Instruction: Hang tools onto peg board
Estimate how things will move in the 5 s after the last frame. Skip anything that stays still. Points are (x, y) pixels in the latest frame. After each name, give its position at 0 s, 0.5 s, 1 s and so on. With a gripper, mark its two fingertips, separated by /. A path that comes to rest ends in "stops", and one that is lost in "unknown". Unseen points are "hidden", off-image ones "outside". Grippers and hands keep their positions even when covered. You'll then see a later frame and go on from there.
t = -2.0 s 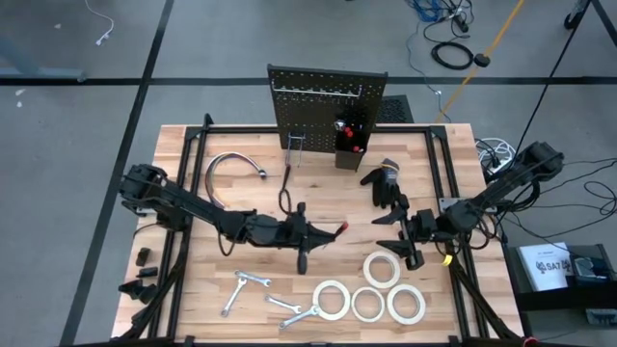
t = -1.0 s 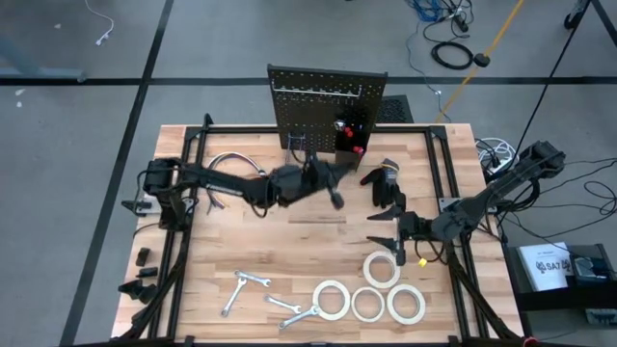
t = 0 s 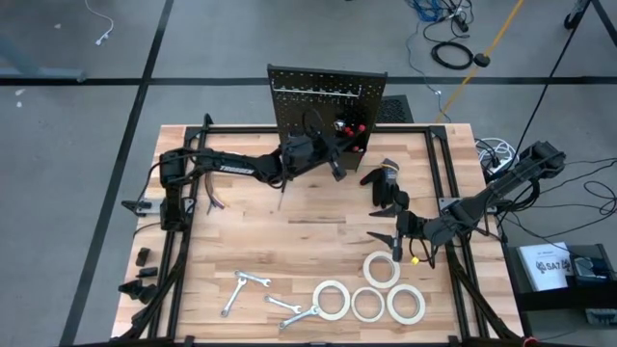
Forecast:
large silver wrench: (300, 317) (300, 317) (300, 317) (300, 317) (300, 317) (300, 317) (300, 317) (300, 317) (302, 290) (308, 272) (320, 264)
robot's left gripper: (350, 140)/(351, 140) (343, 140)/(347, 147) (325, 180)/(326, 189) (297, 282)/(295, 292) (304, 312)/(304, 321) (305, 306)/(306, 315) (304, 308)/(304, 317) (307, 304)/(307, 308) (310, 286)/(310, 288) (318, 258)/(319, 260) (334, 259)/(335, 260)
robot's right gripper: (367, 232)/(370, 215) (367, 232)/(370, 215) (366, 246)/(366, 229) (353, 271)/(349, 253) (346, 275)/(343, 257) (347, 275)/(343, 258) (347, 275)/(344, 257) (347, 275)/(344, 257) (350, 270)/(347, 252) (360, 279)/(353, 261) (355, 263)/(354, 251)

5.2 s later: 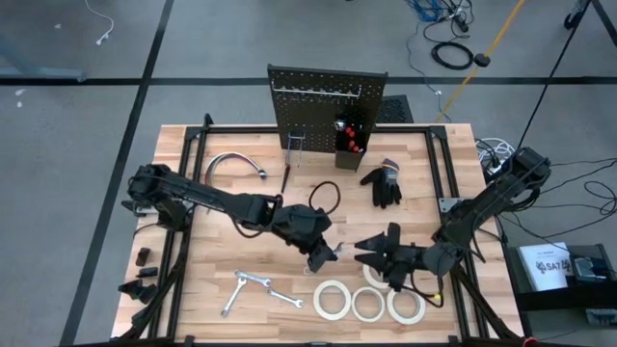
large silver wrench: (324, 259) (331, 258) (332, 257) (330, 254) (345, 254) (359, 217) (350, 183) (341, 149) (331, 130) (322, 164) (316, 171)
robot's left gripper: (335, 256)/(336, 257) (342, 256)/(342, 256) (344, 253)/(345, 253) (345, 245)/(347, 247) (329, 213)/(331, 220) (309, 213)/(311, 224) (290, 218)/(293, 228) (300, 204)/(303, 214) (305, 196)/(308, 206) (311, 173)/(313, 183) (318, 173)/(319, 182)
robot's right gripper: (355, 257)/(356, 246) (349, 249)/(349, 242) (347, 241)/(346, 238) (346, 240)/(346, 240) (357, 247)/(357, 246) (365, 222)/(365, 222) (341, 186)/(342, 186) (325, 149)/(326, 148) (329, 144)/(329, 144) (323, 180)/(324, 179) (317, 187)/(317, 187)

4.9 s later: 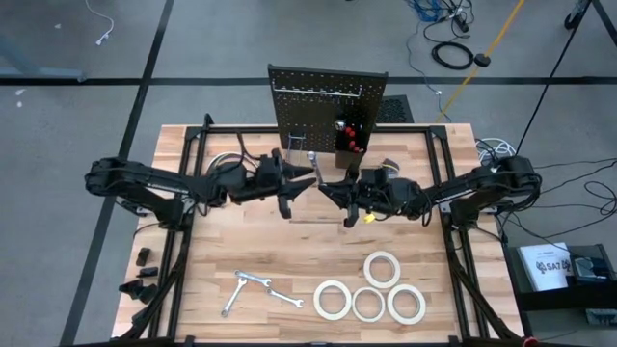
large silver wrench: (316, 171) (315, 171) (315, 172) (315, 172) (315, 172) (316, 160) (325, 143) (329, 131) (328, 126) stops
robot's left gripper: (315, 171)/(317, 180) (318, 170)/(319, 179) (318, 172)/(319, 180) (327, 177)/(327, 184) (326, 182)/(326, 183) (324, 171)/(324, 171) (331, 152)/(332, 152) (335, 139)/(335, 140) (331, 130)/(331, 130) stops
robot's right gripper: (319, 186)/(319, 186) (317, 187)/(317, 187) (317, 188)/(317, 188) (317, 188)/(317, 187) (317, 187)/(317, 187) (319, 184)/(321, 175) (348, 181)/(351, 166) (356, 169)/(360, 154) (356, 160)/(362, 146) stops

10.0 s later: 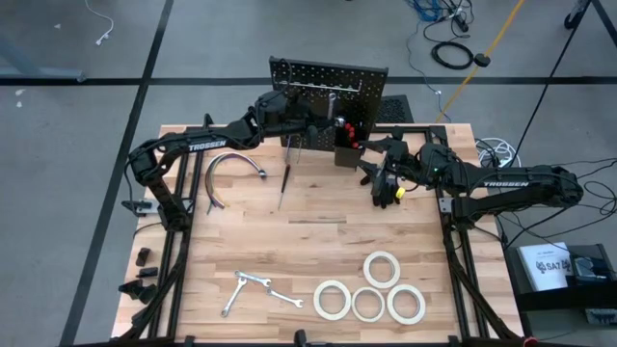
robot's left gripper: (333, 120)/(333, 120) (333, 124)/(336, 130) (324, 127)/(330, 134) (314, 126)/(322, 133) (298, 143)/(305, 152) (283, 229)/(283, 241) (249, 280)/(249, 292) (222, 287)/(223, 297) (228, 270)/(229, 278) (233, 272)/(234, 280) (252, 273)/(253, 281)
robot's right gripper: (351, 157)/(357, 143) (351, 158)/(357, 144) (351, 160)/(357, 145) (351, 162)/(357, 147) (351, 165)/(356, 151) (346, 231)/(342, 216) (333, 282)/(326, 267) (294, 308)/(290, 291) (256, 291)/(257, 275) (253, 280)/(255, 269) (269, 277)/(271, 268)

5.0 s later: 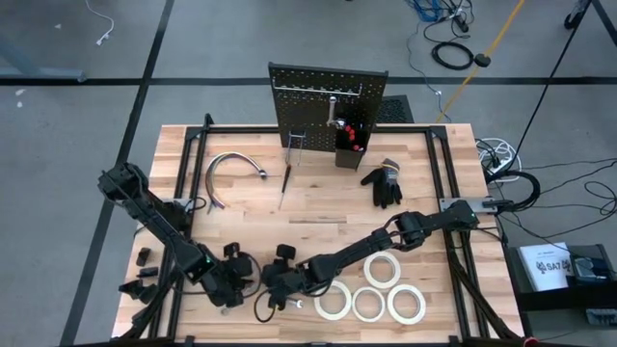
small silver wrench: (254, 279) hidden hidden hidden hidden hidden (273, 269) (288, 260) (304, 244) (312, 228) (308, 217)
robot's left gripper: (252, 273)/(253, 281) (260, 272)/(261, 280) (263, 266)/(262, 274) (266, 262)/(266, 270) (266, 268)/(266, 269) (267, 266)/(267, 267) (268, 267)/(268, 268) (271, 261)/(271, 267) (267, 225)/(268, 232) (300, 225)/(300, 233) (308, 218)/(307, 226)
robot's right gripper: (269, 277)/(271, 268) (279, 270)/(279, 269) (277, 271)/(277, 270) (277, 270)/(277, 270) (275, 270)/(275, 268) (294, 270)/(294, 261) (297, 269)/(298, 263) (307, 262)/(307, 262) (313, 248)/(313, 247) (313, 238)/(313, 237) (310, 226)/(310, 225)

